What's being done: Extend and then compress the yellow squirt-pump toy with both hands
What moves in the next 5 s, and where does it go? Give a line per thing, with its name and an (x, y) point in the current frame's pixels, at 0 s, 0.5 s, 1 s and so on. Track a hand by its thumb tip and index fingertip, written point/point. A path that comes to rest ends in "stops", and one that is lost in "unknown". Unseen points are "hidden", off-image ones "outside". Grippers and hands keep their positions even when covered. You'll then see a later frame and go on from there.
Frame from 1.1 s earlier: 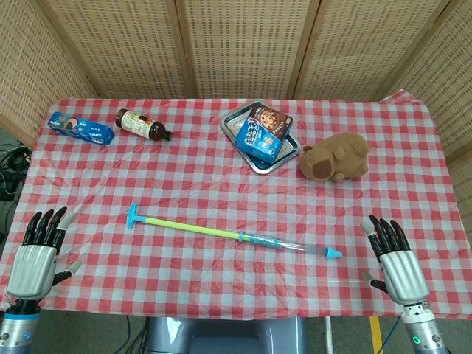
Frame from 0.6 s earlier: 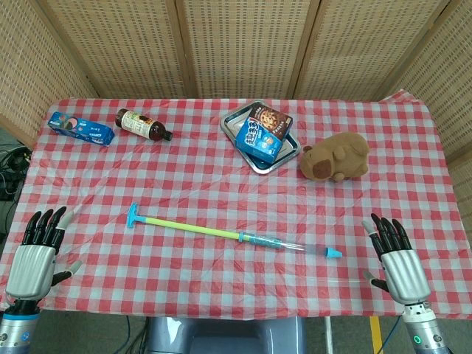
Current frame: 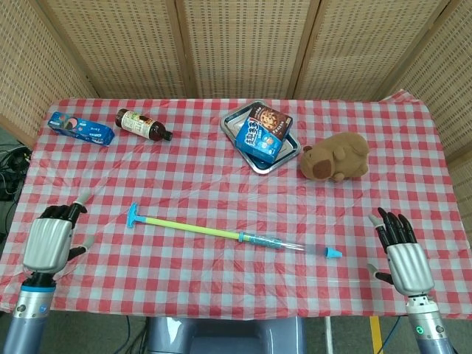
yellow and blue squirt-pump toy: (235, 235) (235, 235) (235, 235) (235, 235) (235, 235) (235, 235) (239, 237) (239, 225) (233, 206) (220, 197) (222, 196)
left robot hand: (94, 237)/(91, 192) (132, 221)/(135, 206) (149, 219)/(152, 208) (153, 223)/(157, 214) (152, 223)/(156, 216) (152, 223)/(155, 217) (154, 221)/(157, 214) (149, 211)/(151, 203) (137, 198)/(138, 188) (127, 191)/(128, 182) (130, 191)/(130, 182)
right robot hand: (368, 265)/(369, 215) (377, 263)/(377, 208) (376, 256)/(380, 203) (376, 254)/(381, 203) (377, 253)/(382, 202) (376, 253)/(382, 203) (375, 254)/(382, 203) (365, 247)/(372, 195) (351, 236)/(356, 184) (347, 232)/(348, 183) (342, 227)/(341, 186)

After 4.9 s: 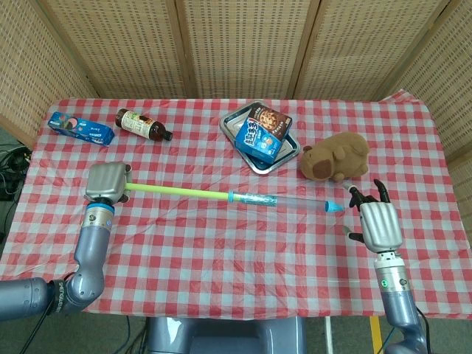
yellow and blue squirt-pump toy: (221, 195) (225, 197) (229, 201) (231, 203) (231, 203) (228, 206) (226, 210) (224, 210) (224, 212) (227, 214) (227, 215)
left robot hand: (129, 190)/(130, 181) (132, 192)/(133, 184) (136, 195)/(137, 186) (137, 196)/(138, 187) (137, 198)/(138, 188) (144, 202)/(145, 193) (159, 206)/(161, 196) (170, 206)/(173, 196) (178, 207)/(181, 198) (184, 211)/(187, 201) (184, 212)/(188, 201)
right robot hand: (344, 227)/(343, 185) (333, 226)/(335, 191) (327, 225)/(327, 201) (327, 223)/(327, 202) (325, 220)/(327, 206) (315, 219)/(316, 207) (298, 223)/(298, 211) (286, 226)/(284, 214) (280, 228)/(277, 216) stops

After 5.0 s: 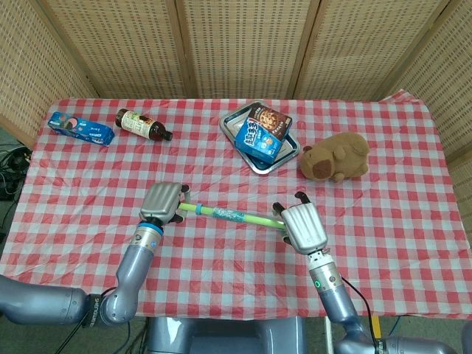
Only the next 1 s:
yellow and blue squirt-pump toy: (227, 215) (237, 211) (237, 212)
left robot hand: (184, 212)/(188, 201) (176, 221)/(182, 189) (153, 224)/(153, 179)
right robot hand: (281, 231)/(274, 215) (296, 235)/(287, 192) (326, 246)/(317, 198)

